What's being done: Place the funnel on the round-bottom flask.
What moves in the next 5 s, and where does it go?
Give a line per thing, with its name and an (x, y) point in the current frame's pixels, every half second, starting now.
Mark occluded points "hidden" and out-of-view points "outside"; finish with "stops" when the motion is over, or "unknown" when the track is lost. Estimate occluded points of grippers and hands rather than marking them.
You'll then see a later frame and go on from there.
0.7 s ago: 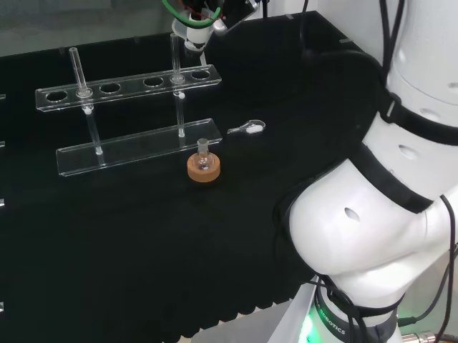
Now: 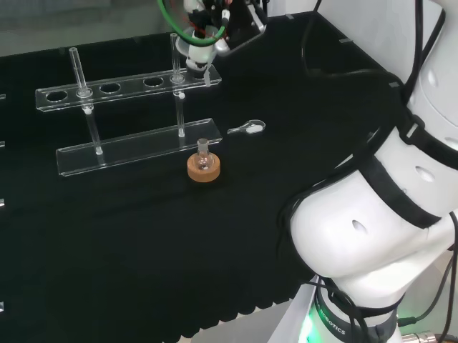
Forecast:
translucent plastic funnel: (198, 56) (196, 74) (195, 92) (194, 104) (196, 111) (198, 116) (198, 121) (198, 126) stops
robot's hand: (199, 52) (192, 72) (194, 92) (194, 104) (196, 110) (197, 117) (196, 124) (197, 127) stops

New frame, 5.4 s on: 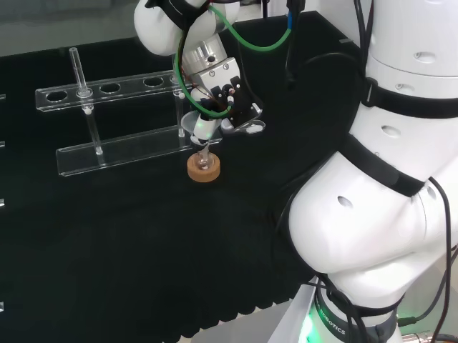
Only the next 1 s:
robot's hand: (202, 130) (200, 127) (183, 116)

